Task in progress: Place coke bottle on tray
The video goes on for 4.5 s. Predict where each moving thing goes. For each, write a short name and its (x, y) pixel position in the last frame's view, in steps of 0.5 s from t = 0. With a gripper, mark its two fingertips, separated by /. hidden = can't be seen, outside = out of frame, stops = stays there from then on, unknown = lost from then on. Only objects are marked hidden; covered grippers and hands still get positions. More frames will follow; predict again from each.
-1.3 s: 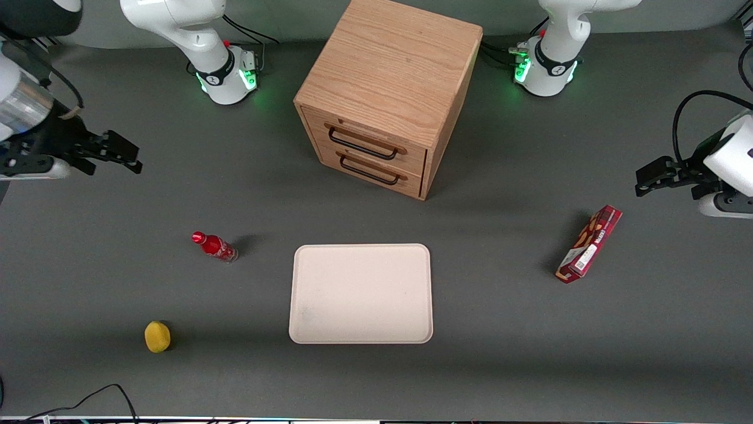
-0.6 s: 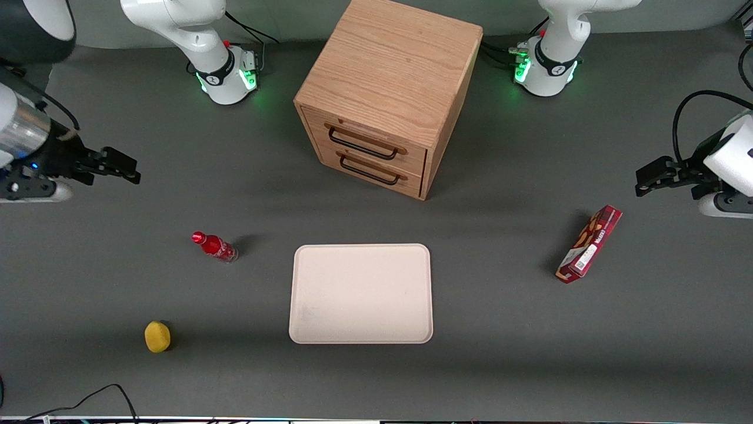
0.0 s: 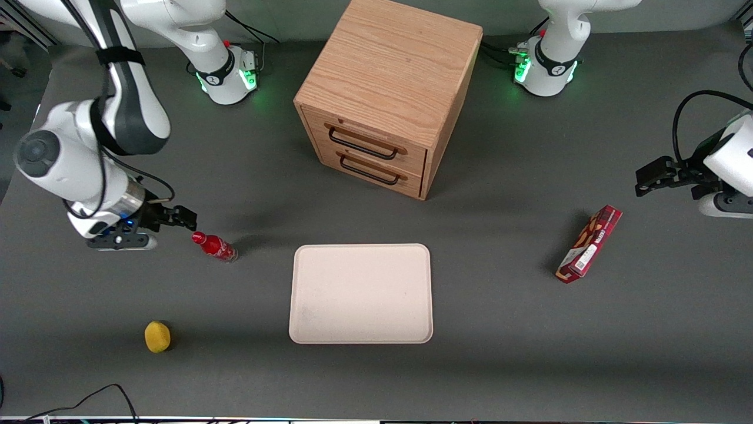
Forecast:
red coke bottle: (214, 246) (214, 246) (215, 247) (230, 259) (244, 271) (263, 287) (297, 311) stops
gripper: (158, 227)/(192, 227) (180, 239)/(212, 237) (194, 240)/(205, 239) (164, 216)/(177, 215) (113, 185)/(129, 184) (242, 279)/(255, 280) (285, 304)/(297, 305) (282, 306)/(301, 309) (227, 281)/(266, 286) (139, 178)/(180, 182)

